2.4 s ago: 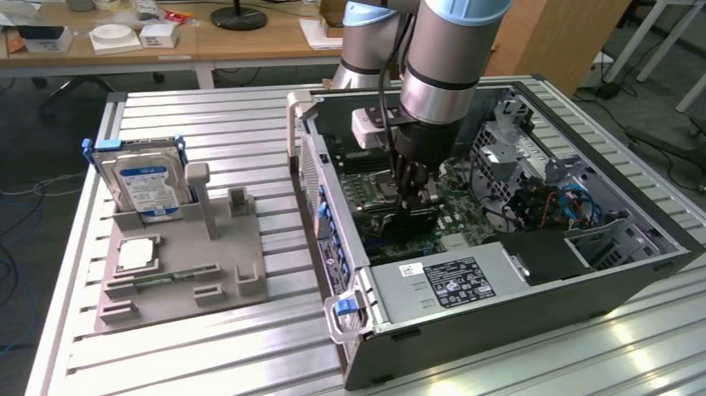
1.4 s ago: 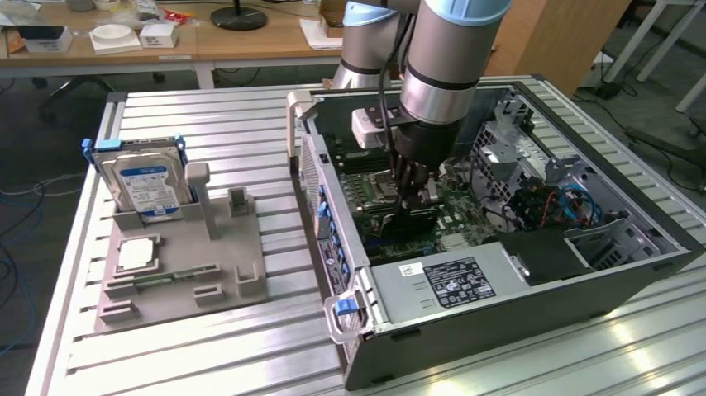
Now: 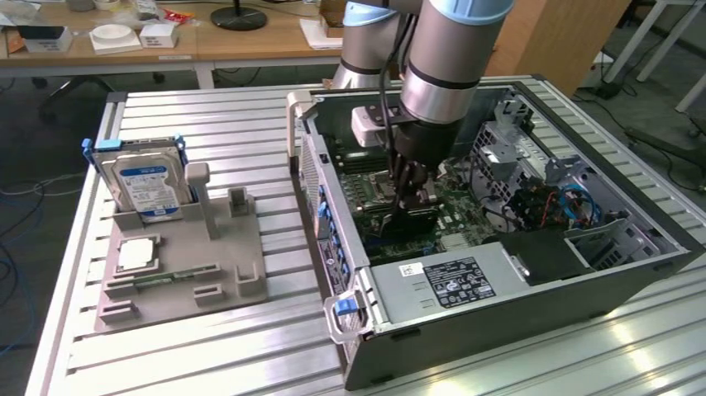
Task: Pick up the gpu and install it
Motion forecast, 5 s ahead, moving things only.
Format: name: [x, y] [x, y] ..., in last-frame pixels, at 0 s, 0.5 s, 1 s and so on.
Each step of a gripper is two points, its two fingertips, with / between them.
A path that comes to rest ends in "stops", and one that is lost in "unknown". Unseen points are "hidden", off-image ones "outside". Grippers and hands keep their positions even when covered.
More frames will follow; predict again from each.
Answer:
gripper: [399, 211]/[399, 212] [395, 211]/[395, 211] [396, 206]/[396, 206] [396, 203]/[396, 203] [387, 203]/[387, 203] [376, 204]/[376, 204] [366, 203]/[366, 203] [360, 202]/[360, 202] stops

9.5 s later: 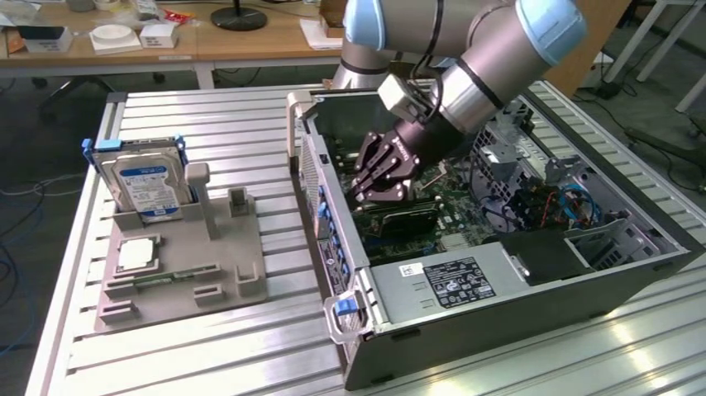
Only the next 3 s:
gripper: [347, 206]/[347, 207] [355, 205]/[355, 205] [357, 204]/[357, 204] [358, 204]/[358, 204] [363, 206]/[363, 206] [367, 206]/[367, 206] [370, 205]/[370, 206]

